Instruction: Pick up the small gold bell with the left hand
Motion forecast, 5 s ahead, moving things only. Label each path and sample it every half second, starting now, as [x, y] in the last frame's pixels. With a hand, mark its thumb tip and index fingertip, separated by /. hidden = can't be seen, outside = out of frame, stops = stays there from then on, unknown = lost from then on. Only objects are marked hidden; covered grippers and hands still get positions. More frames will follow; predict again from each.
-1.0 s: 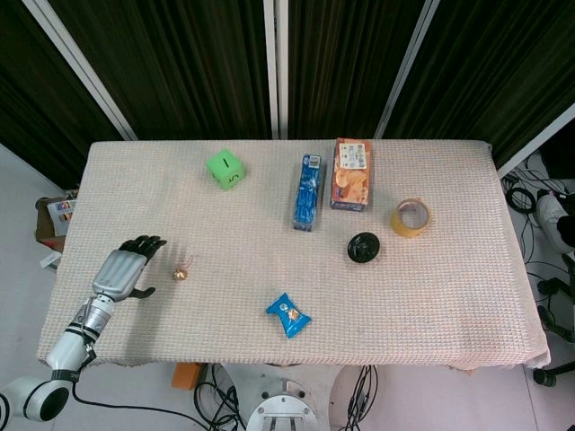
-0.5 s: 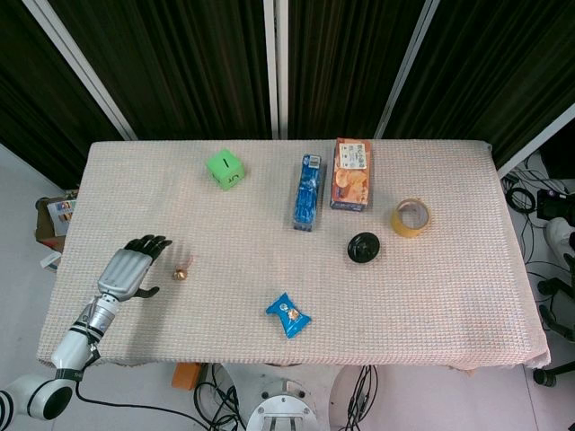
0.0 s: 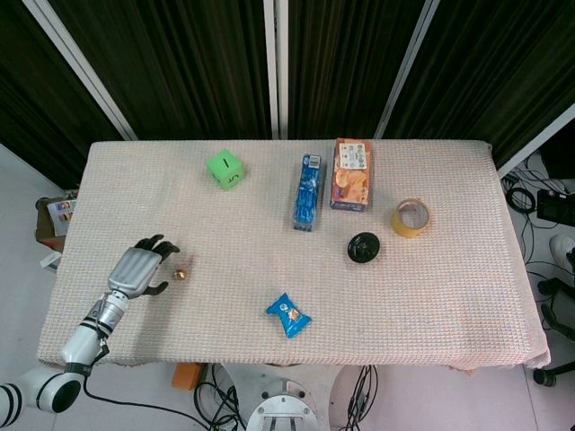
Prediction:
small gold bell: [181, 275] [181, 275] [181, 275] [181, 275] [181, 275] [181, 275] [181, 275] [180, 273] [177, 267] [169, 268] [172, 277]
left robot hand: [167, 283]/[179, 251] [172, 280]/[180, 261] [175, 278]/[180, 266] [176, 277]/[179, 271] [176, 277]/[178, 272] [176, 277]/[177, 272] [177, 277]/[178, 272] [177, 275]/[177, 270] [173, 268]/[173, 264] [166, 269]/[166, 265] [167, 278]/[167, 273]

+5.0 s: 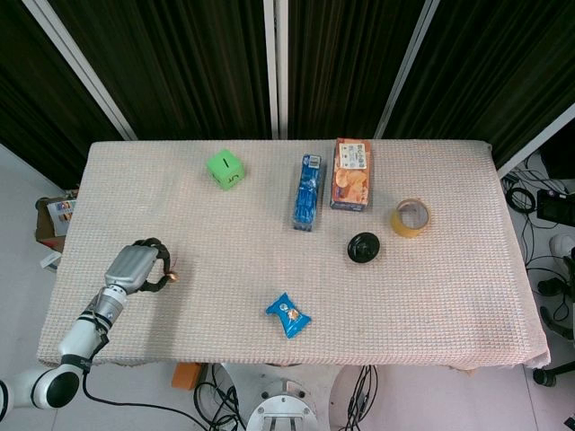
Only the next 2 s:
small gold bell: [172, 277] [157, 259] [180, 285] stops
left robot hand: [167, 278]/[167, 273] [155, 262]/[155, 258] [175, 286]/[176, 280] [177, 282]/[178, 276] [177, 280]/[182, 268]

